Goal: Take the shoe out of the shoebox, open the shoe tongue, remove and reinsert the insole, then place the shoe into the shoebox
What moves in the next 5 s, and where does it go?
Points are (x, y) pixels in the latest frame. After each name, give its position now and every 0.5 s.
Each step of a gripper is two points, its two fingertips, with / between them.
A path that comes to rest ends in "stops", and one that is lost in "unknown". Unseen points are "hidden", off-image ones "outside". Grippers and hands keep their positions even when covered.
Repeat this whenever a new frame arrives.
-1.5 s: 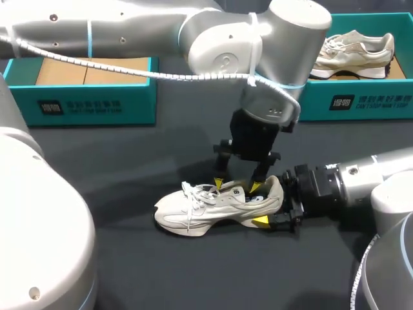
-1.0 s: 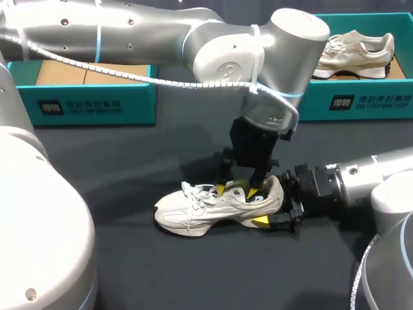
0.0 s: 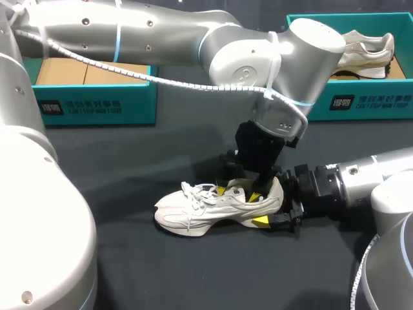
robot's left gripper: (222, 195)/(246, 199) (219, 198)/(236, 201) (214, 193)/(230, 196) (226, 196)/(228, 196) (221, 198)/(222, 198) (202, 196)/(203, 196) (183, 202)/(185, 202) (172, 205)/(173, 205) (166, 211)/(168, 211) (153, 214)/(171, 209) (156, 204)/(174, 200)

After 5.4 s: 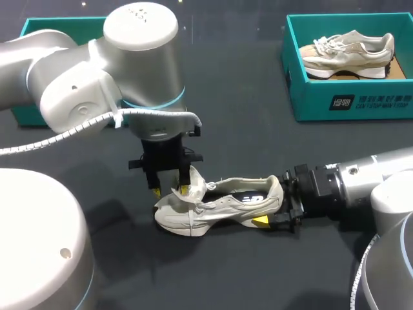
robot's left gripper: (163, 192)/(181, 190) (169, 178)/(188, 176) (187, 157)/(203, 160) (227, 155)/(227, 156) (236, 158)/(236, 158) (236, 167)/(236, 167) (239, 179)/(239, 179) (245, 183)/(245, 183) (243, 189)/(243, 189) (245, 197)/(245, 197) (239, 208)/(239, 208)

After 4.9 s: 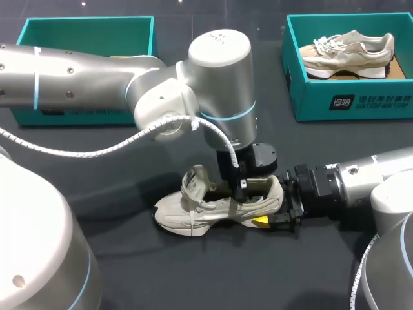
blue and black insole: (221, 205) (221, 205) (221, 206) (221, 205) (221, 204) (221, 202) (221, 200) (222, 196) (227, 194) (230, 192) (230, 192)
robot's left gripper: (241, 206)/(241, 206) (234, 215)/(234, 215) (232, 207)/(234, 218) (231, 204)/(233, 214) (231, 205)/(231, 206) (231, 202)/(231, 203) (226, 198)/(227, 198) (224, 193)/(224, 193) (237, 183)/(238, 183) (244, 177)/(248, 189) (245, 175)/(250, 188)

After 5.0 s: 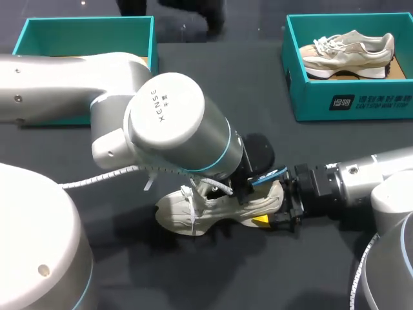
blue and black insole: (230, 192) (230, 192) (230, 192) (230, 192) (231, 192) (234, 188) (248, 177) (257, 161) (263, 142) (270, 124) (253, 115)
robot's left gripper: (245, 175)/(250, 188) (248, 179)/(254, 193) (249, 179)/(255, 193) (249, 178)/(255, 192) (253, 184)/(256, 190) (261, 181)/(262, 183) (275, 162)/(276, 164) (280, 148)/(281, 150) (288, 131)/(288, 132) (292, 112)/(292, 113) (265, 102)/(265, 103)

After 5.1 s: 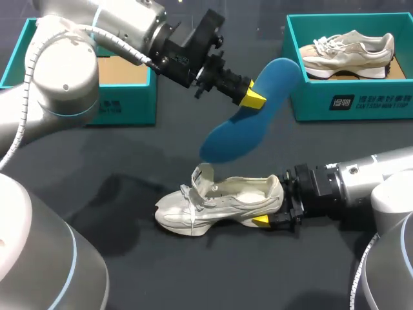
blue and black insole: (250, 114) (246, 98) (231, 89) (231, 91) (225, 91) (217, 91) (212, 92) (206, 92) stops
robot's left gripper: (264, 102)/(263, 103) (258, 76)/(258, 78) (238, 70)/(237, 71) (239, 68)/(239, 69) (231, 72)/(231, 73) (221, 67)/(221, 68) (210, 69)/(209, 70) stops
robot's right gripper: (253, 220)/(250, 193) (253, 220)/(250, 193) (253, 220)/(250, 193) (253, 220)/(250, 193) (253, 220)/(250, 193) (253, 220)/(250, 193) (253, 220)/(250, 193) (257, 221)/(255, 191) (269, 219)/(269, 188) (271, 211)/(271, 180) (266, 209)/(266, 178)

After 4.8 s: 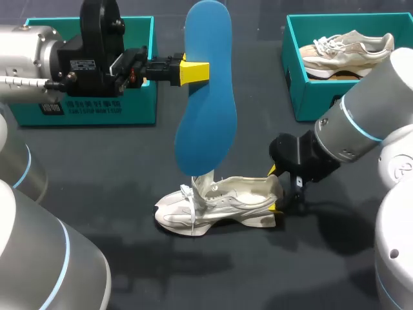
robot's right gripper: (271, 211)/(271, 180) (254, 206)/(255, 176) (252, 206)/(254, 175) (256, 205)/(257, 173) (254, 200)/(253, 168) (247, 192)/(243, 161) (245, 188)/(238, 160) (244, 190)/(238, 164) (241, 195)/(236, 172) (238, 191)/(237, 184) (239, 191)/(239, 189)

